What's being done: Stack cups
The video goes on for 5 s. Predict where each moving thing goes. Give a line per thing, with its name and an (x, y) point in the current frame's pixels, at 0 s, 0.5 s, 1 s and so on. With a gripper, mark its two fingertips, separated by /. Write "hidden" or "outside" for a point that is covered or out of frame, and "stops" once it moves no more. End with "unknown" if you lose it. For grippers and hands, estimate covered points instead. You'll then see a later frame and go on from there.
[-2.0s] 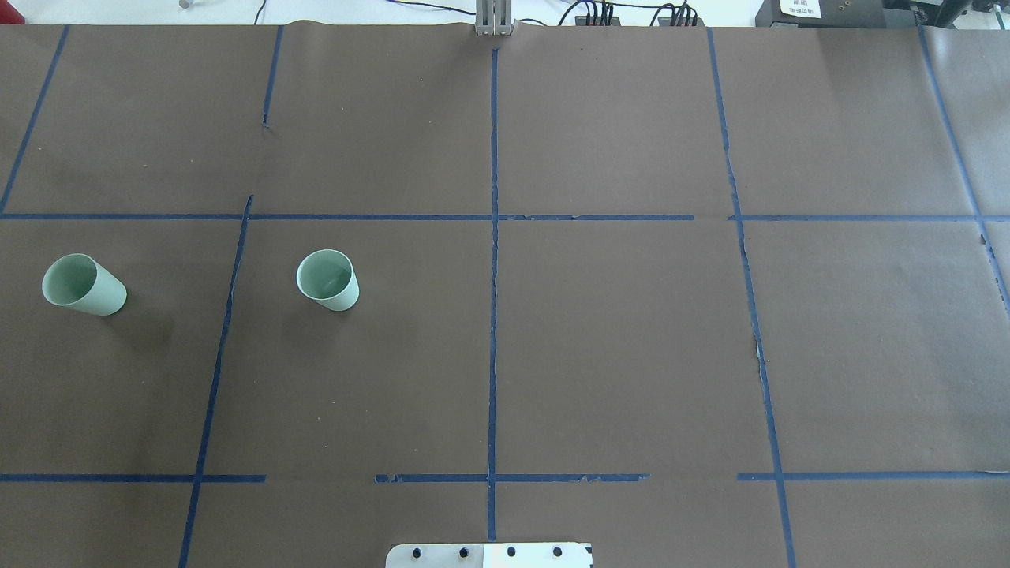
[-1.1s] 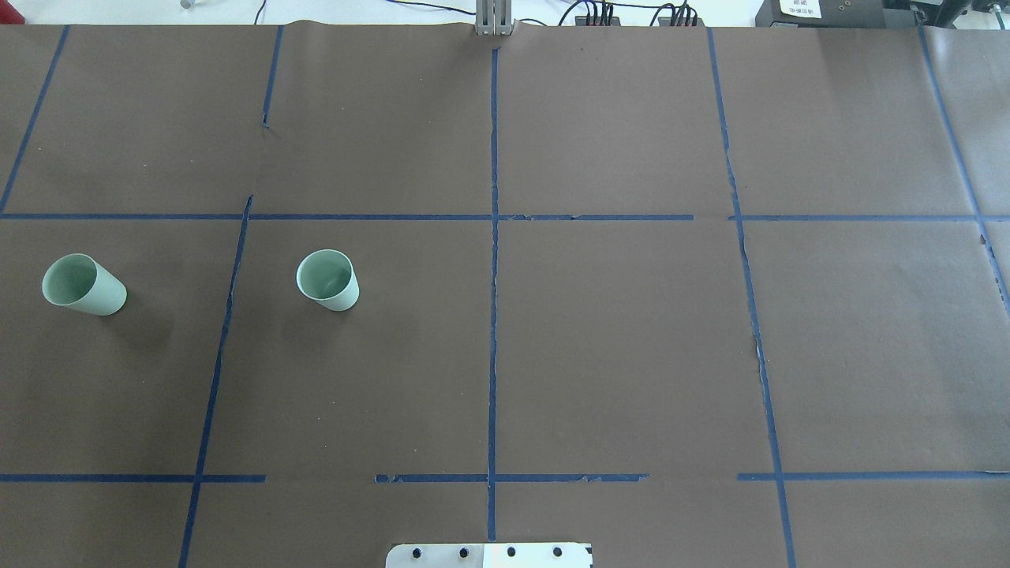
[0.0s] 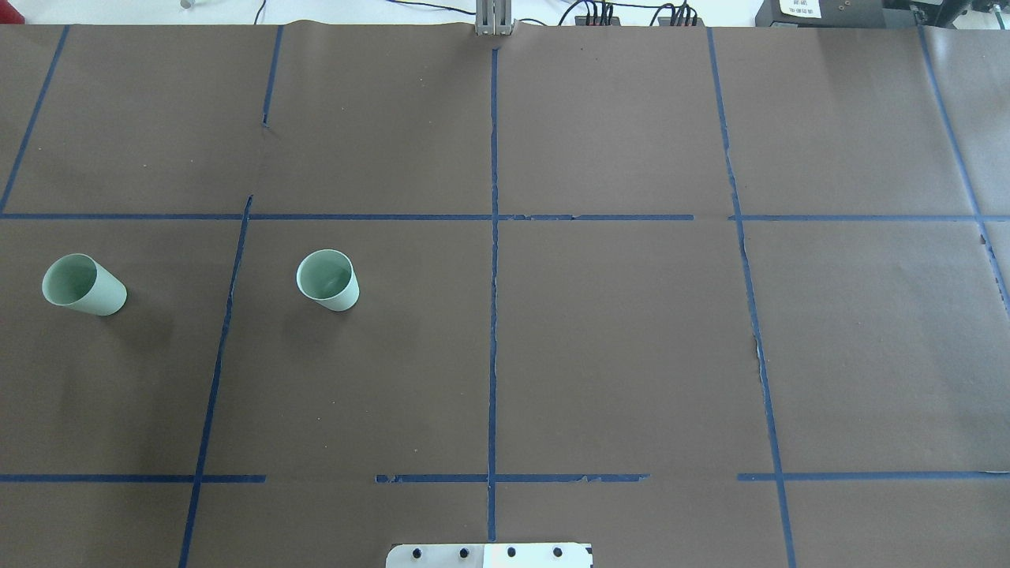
pale green cup: (85, 284) (85, 284) (86, 284) (90, 283) (94, 283) (81, 257) (115, 189) (241, 211) (299, 228) (313, 240) (311, 246)
robot's left gripper: outside outside/(34, 266) (6, 275)/(63, 269) (26, 293)/(80, 288) (62, 289)/(77, 288) (52, 260)/(54, 260) (74, 190)/(77, 189) (224, 223)/(227, 222) (279, 243)/(281, 243) (287, 252)/(289, 251) (284, 257)/(286, 256)

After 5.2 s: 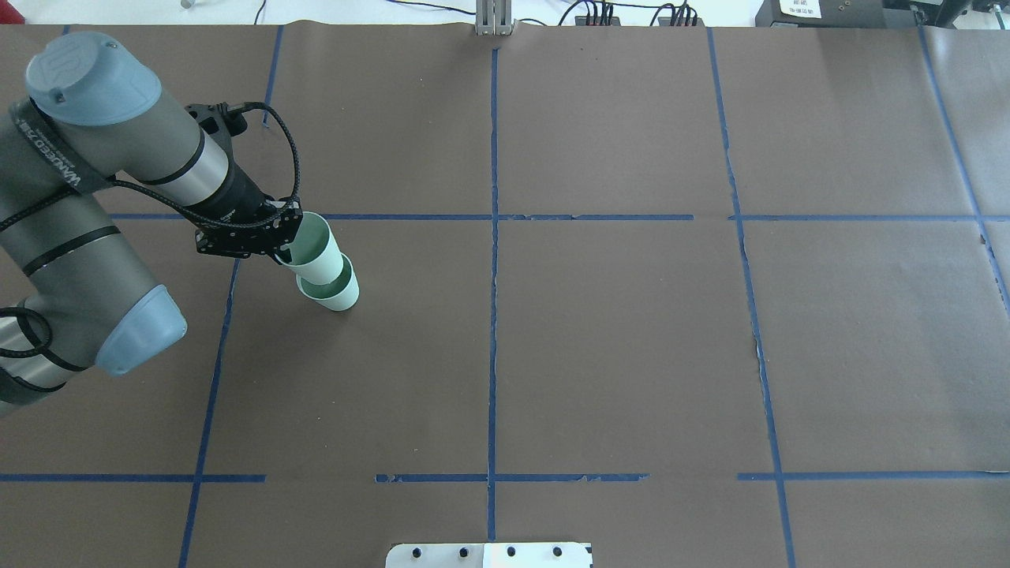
pale green cup: (309, 248) (315, 258) (320, 268) stops
robot's left gripper: (284, 258)/(286, 258) (286, 261)/(288, 260) (269, 268)/(307, 256) (235, 243)/(300, 227) (79, 143)/(148, 139) outside outside outside outside outside outside

